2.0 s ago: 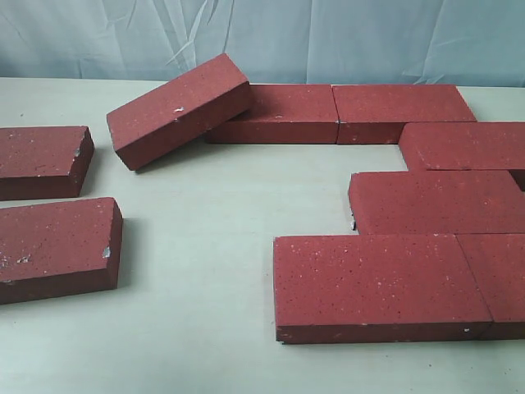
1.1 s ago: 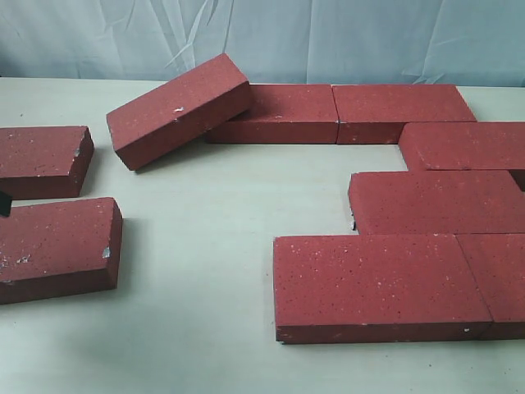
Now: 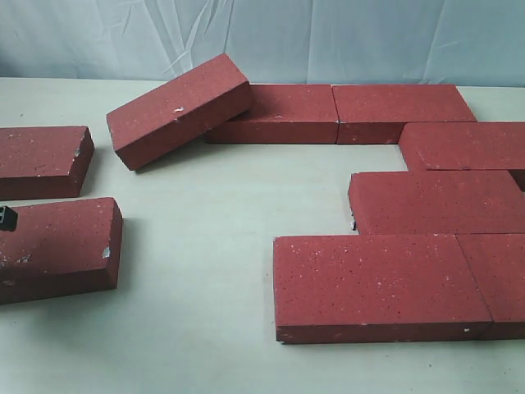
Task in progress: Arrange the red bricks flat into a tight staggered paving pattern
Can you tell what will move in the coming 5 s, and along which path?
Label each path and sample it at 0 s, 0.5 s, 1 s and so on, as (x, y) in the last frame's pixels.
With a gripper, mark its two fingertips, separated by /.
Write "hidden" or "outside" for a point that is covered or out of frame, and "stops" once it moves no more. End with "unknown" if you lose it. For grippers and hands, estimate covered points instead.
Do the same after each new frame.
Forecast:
red brick with chipped corner: (16, 250) (28, 247) (43, 243) (61, 240) (80, 237) (109, 234) (118, 233) (118, 233) (119, 232) (122, 226) (124, 223)
robot's left gripper: outside outside (34, 256)/(34, 256) outside/(0, 224) outside (75, 233)/(76, 233) (97, 228)/(97, 228) (124, 249)/(125, 249) (125, 280)/(126, 280) (140, 257)/(140, 258) (144, 210)/(145, 210)

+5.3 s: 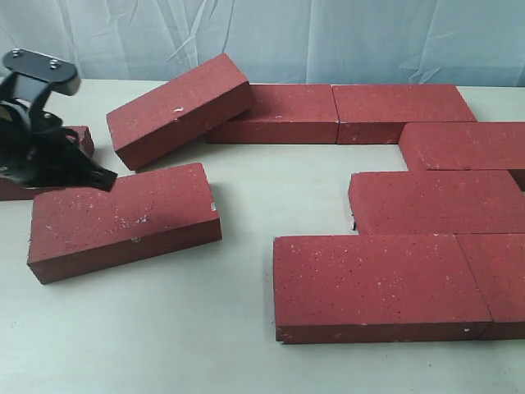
red brick with chipped corner: (125, 222) (125, 222) (125, 222) (151, 212) (175, 203) (187, 197) (200, 191) (203, 190) (203, 190) (203, 188) (203, 184)
robot's left gripper: (91, 175)/(91, 175) outside (10, 272)/(11, 272) (47, 256)/(48, 255) (95, 253)/(95, 252) (110, 245)/(110, 245) (122, 228)/(122, 228) (96, 195)/(96, 195) (124, 173)/(125, 173) (159, 219)/(160, 219) (164, 204)/(165, 205)

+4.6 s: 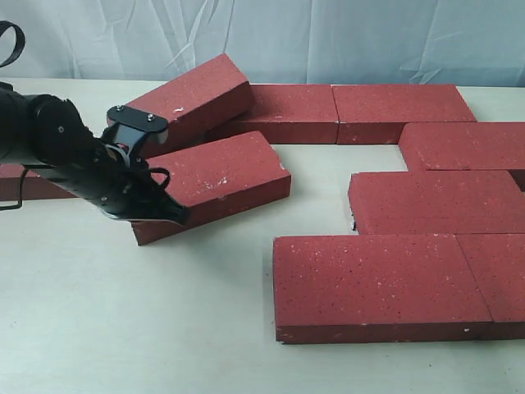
red brick with chipped corner: (203, 187) (203, 183) (203, 178) (203, 175) (208, 174) (225, 173) (225, 173) (225, 173) (225, 173) (221, 169) (220, 169)
robot's left gripper: (161, 218)/(162, 218) (163, 203)/(163, 204) (135, 151)/(136, 152) (101, 168)/(101, 168) (117, 163)/(117, 163) (143, 143)/(143, 143) (139, 167)/(140, 167) (191, 196)/(191, 196) (183, 226)/(183, 227) (167, 215)/(167, 216) (165, 207)/(165, 207)

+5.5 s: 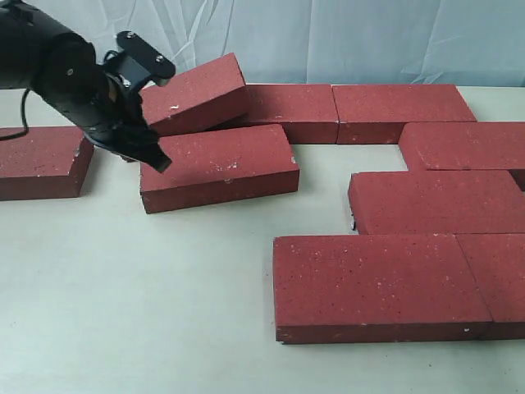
red brick with chipped corner: (218, 168) (218, 168) (221, 168) (258, 164) (274, 162) (276, 162) (276, 162) (285, 159) (290, 158) (292, 158) (294, 158)
robot's left gripper: (139, 145)/(140, 145) (117, 180)/(118, 180) (138, 188)/(138, 188) (181, 167)/(182, 167) (202, 147)/(202, 147) (200, 154)/(201, 154) (178, 167)/(179, 167) (206, 166)/(206, 166) (221, 153)/(221, 153) (214, 162)/(215, 162) (184, 163)/(185, 163)

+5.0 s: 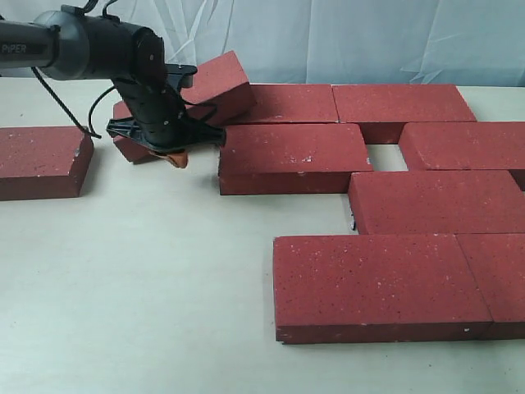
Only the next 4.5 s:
red brick with chipped corner: (294, 158) (294, 158) (302, 158) (325, 158) (339, 158) stops
robot's left gripper: (184, 163)/(185, 163) (196, 165)/(196, 165) (227, 170)/(227, 170) (251, 170)/(252, 170) (271, 172)/(271, 172) (266, 171)/(267, 171) (252, 151)/(252, 151) (232, 120)/(233, 120) (210, 82)/(211, 82) (99, 91)/(100, 91)

